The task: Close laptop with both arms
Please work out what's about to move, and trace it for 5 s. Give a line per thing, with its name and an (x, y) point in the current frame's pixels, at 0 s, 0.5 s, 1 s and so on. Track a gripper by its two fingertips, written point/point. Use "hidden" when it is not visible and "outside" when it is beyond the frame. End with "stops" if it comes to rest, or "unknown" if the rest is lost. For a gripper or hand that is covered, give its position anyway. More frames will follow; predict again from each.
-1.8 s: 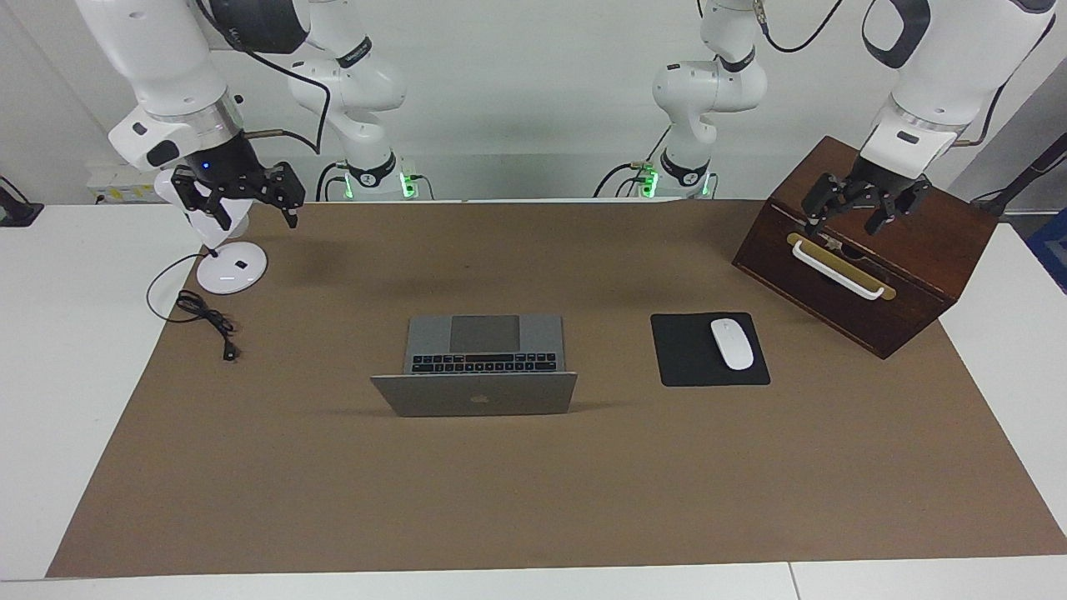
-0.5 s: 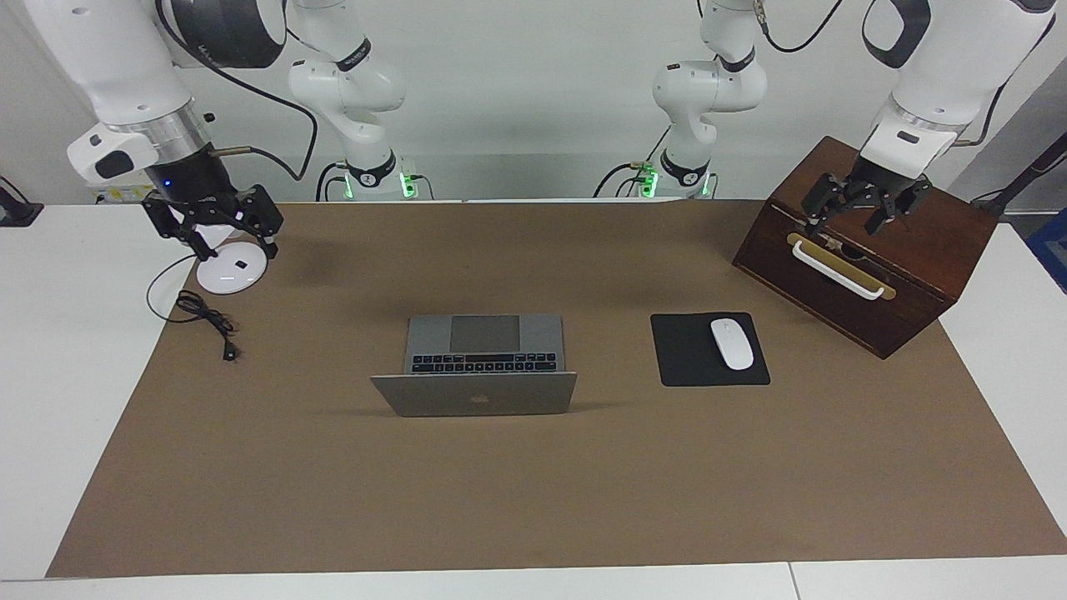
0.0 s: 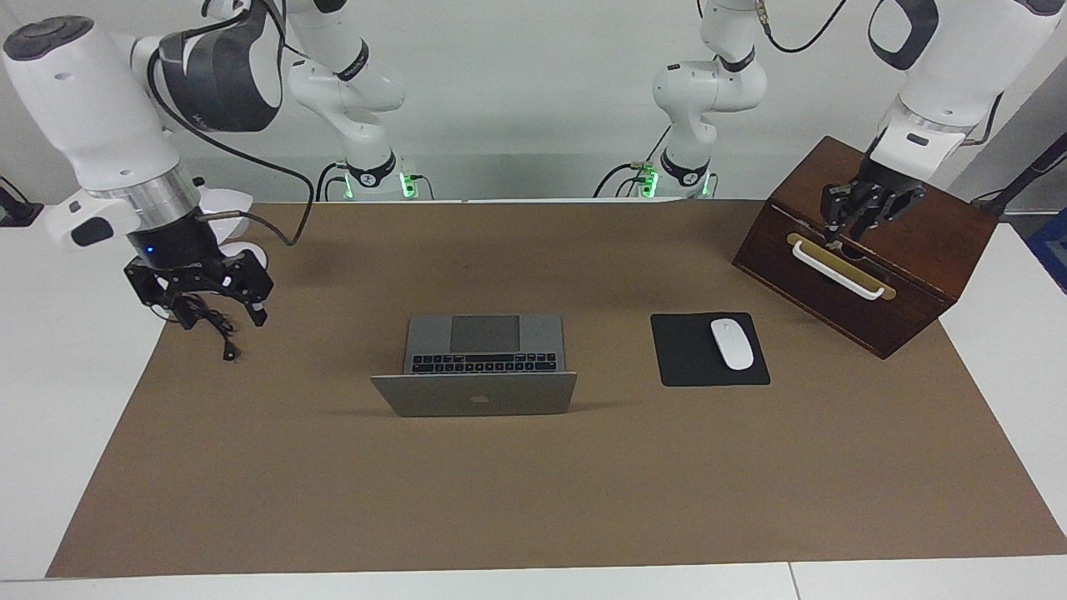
robot's left gripper: (830, 237)/(857, 235) (853, 249)/(854, 249) (843, 276)/(844, 276) (795, 281)/(795, 281) (721, 294)/(722, 294) (650, 303)/(650, 303) (596, 317)/(596, 318) (575, 319)/(576, 319) (562, 331)/(562, 331) (552, 333)/(553, 333) (553, 333)/(553, 334)
robot's right gripper: (194, 325)/(260, 322) (232, 419)/(280, 414) (311, 449)/(313, 449) (397, 447)/(398, 447) (450, 434)/(451, 434) (435, 421)/(436, 421) (431, 412)/(431, 412) (434, 404)/(434, 404) (440, 394)/(440, 394) (445, 378)/(446, 378) (449, 357)/(450, 357)

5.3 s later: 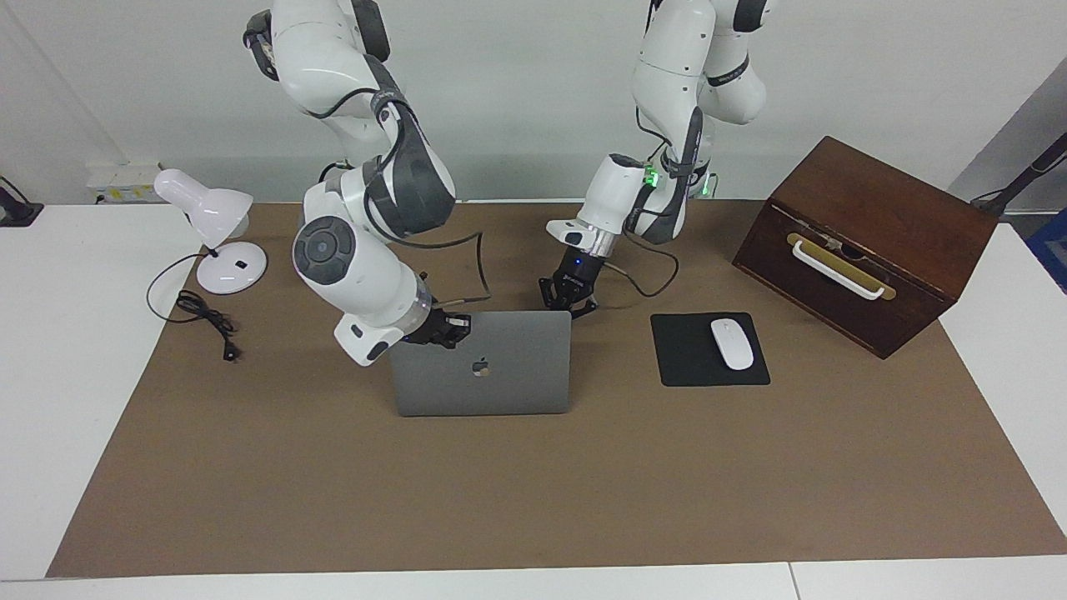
robot's left gripper: (552, 333)/(553, 333) (553, 331)/(554, 331) (554, 330)/(554, 330) (554, 329)/(554, 329) (555, 327)/(555, 328) (555, 327)/(556, 327) (555, 327)/(556, 327) (555, 327)/(556, 327) (568, 320)/(568, 320) (598, 291)/(598, 291) (657, 255)/(657, 255)
robot's right gripper: (451, 345)/(451, 345) (453, 346)/(454, 346) (456, 345)/(457, 345) (459, 349)/(459, 349) (462, 351)/(462, 351) (462, 351)/(463, 351) (435, 367)/(445, 367) (320, 364)/(369, 363) (241, 315)/(309, 315) (217, 270)/(282, 273) (206, 243)/(270, 248)

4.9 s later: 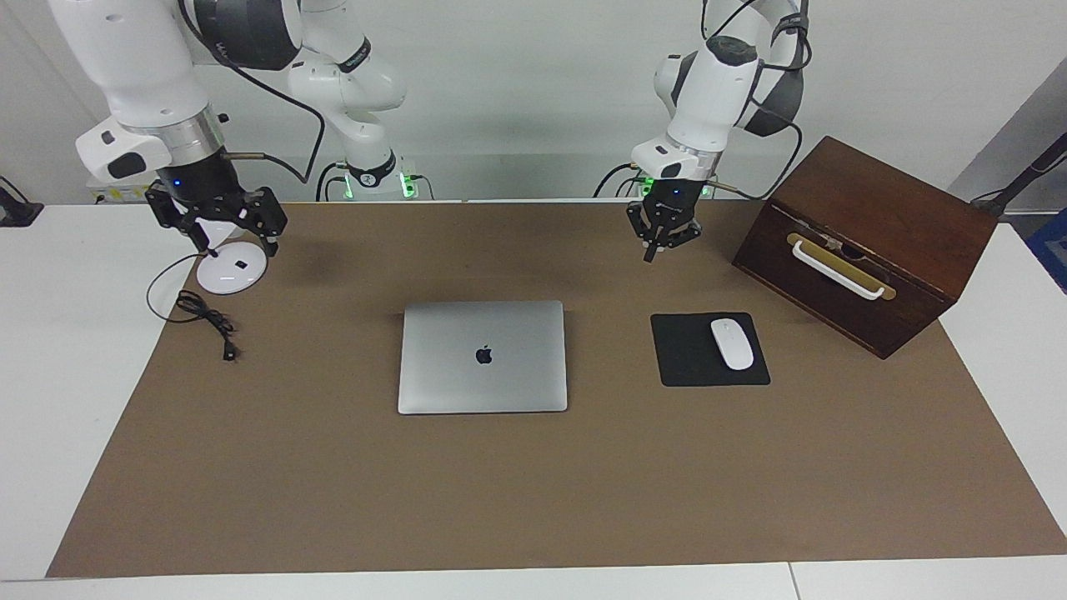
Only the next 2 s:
robot's left gripper: (650, 259)/(650, 259) (698, 234)/(718, 239) (753, 225)/(805, 229) (820, 212)/(871, 211) (833, 216)/(886, 214)
robot's right gripper: (206, 247)/(270, 252) (203, 230)/(269, 232) (198, 228)/(265, 230) (211, 233)/(276, 234) (220, 239)/(283, 239)

